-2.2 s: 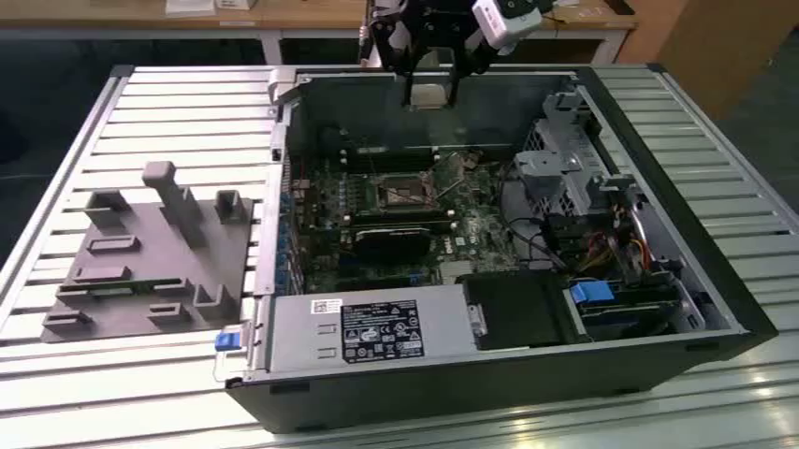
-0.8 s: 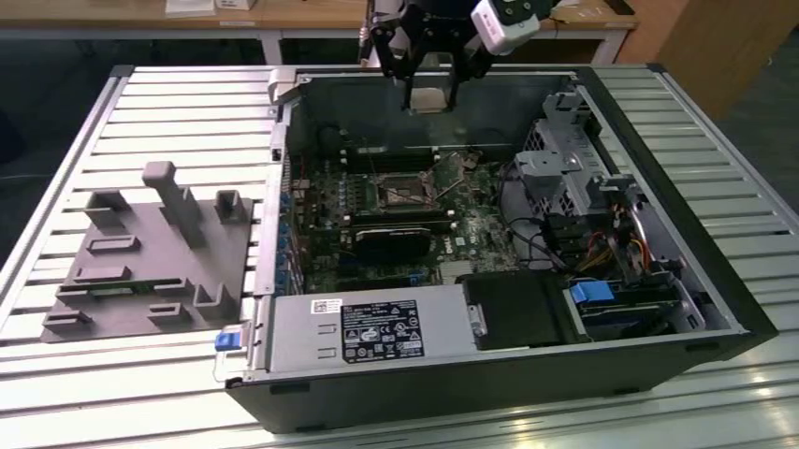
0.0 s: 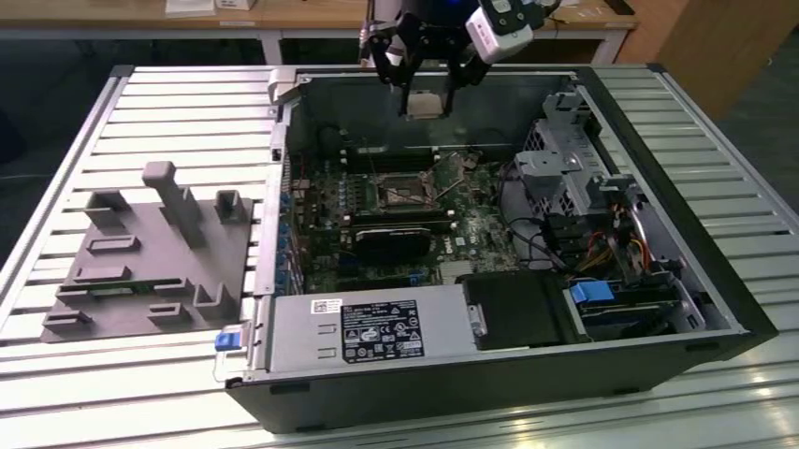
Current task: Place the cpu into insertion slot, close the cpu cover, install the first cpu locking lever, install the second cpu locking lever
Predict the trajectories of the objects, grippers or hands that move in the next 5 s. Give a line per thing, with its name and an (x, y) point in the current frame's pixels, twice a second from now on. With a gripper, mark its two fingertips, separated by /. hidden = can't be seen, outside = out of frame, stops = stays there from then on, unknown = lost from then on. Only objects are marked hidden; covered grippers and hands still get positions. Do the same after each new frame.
silver cpu chip: (424, 106) (424, 110) (422, 115) (421, 120) (419, 125) (417, 131) (417, 134) (417, 137) (417, 139) stops
gripper: (441, 120)/(406, 120) (440, 125)/(405, 125) (438, 129)/(404, 129) (437, 133)/(403, 133) (435, 138)/(402, 138) (433, 144)/(400, 144) (432, 147)/(399, 147) (432, 149)/(400, 148) (433, 152)/(400, 148) stops

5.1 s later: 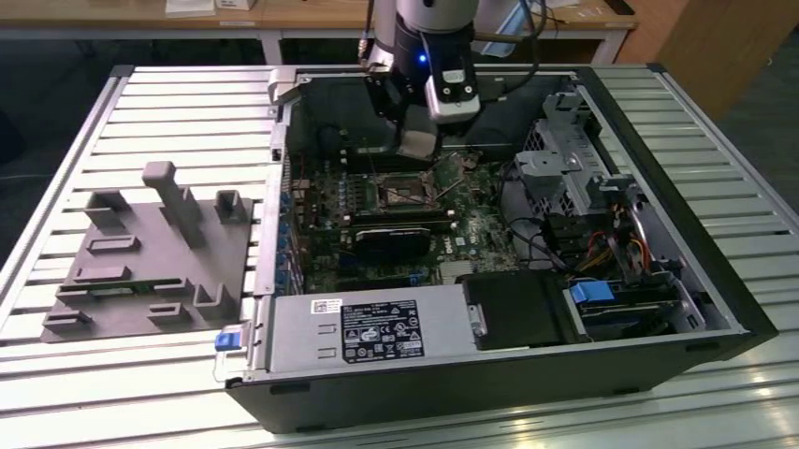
silver cpu chip: (417, 145) (417, 146) (418, 148) (418, 150) (418, 151) (419, 154) (419, 156) (420, 158) (420, 160) stops
gripper: (434, 159)/(403, 150) (434, 162)/(404, 151) (434, 164)/(406, 153) (435, 167)/(407, 154) (435, 170)/(409, 155) (434, 173)/(410, 156) (434, 175)/(412, 157) (434, 178)/(414, 159) (433, 181)/(415, 161) stops

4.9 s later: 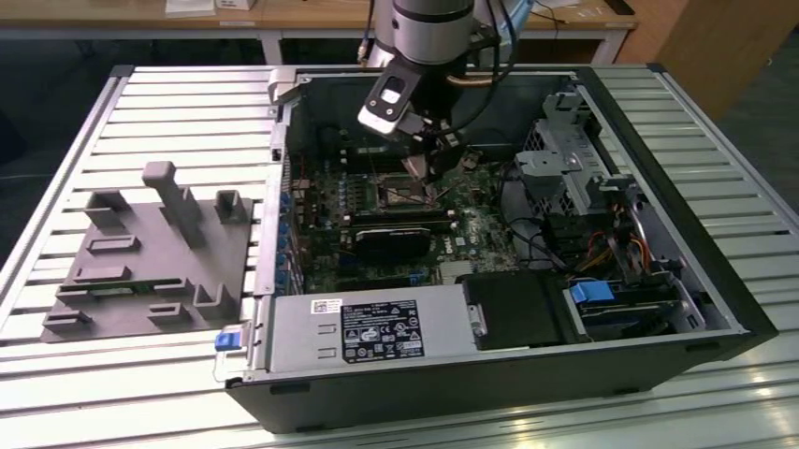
silver cpu chip: (421, 165) (421, 167) (421, 169) (419, 170) (416, 171) (414, 171) (412, 172) (411, 174) stops
gripper: (431, 186)/(418, 164) (430, 188)/(419, 166) (429, 191)/(420, 168) (426, 192)/(418, 169) (422, 191)/(415, 168) (419, 190)/(412, 167) (417, 192)/(411, 169) (416, 193)/(410, 171) stops

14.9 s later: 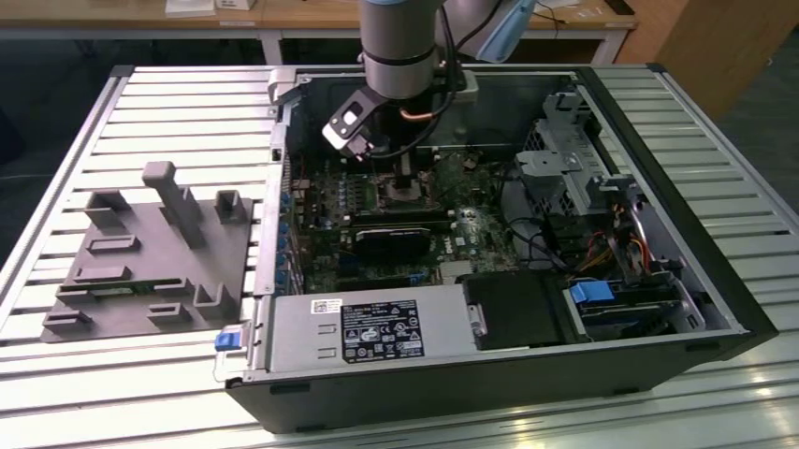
gripper: (403, 191)/(403, 191) (406, 191)/(406, 190) (406, 189)/(406, 189) (407, 186)/(407, 186) (407, 183)/(407, 182) (408, 178)/(408, 178) (408, 174)/(408, 173) (409, 169)/(409, 169) stops

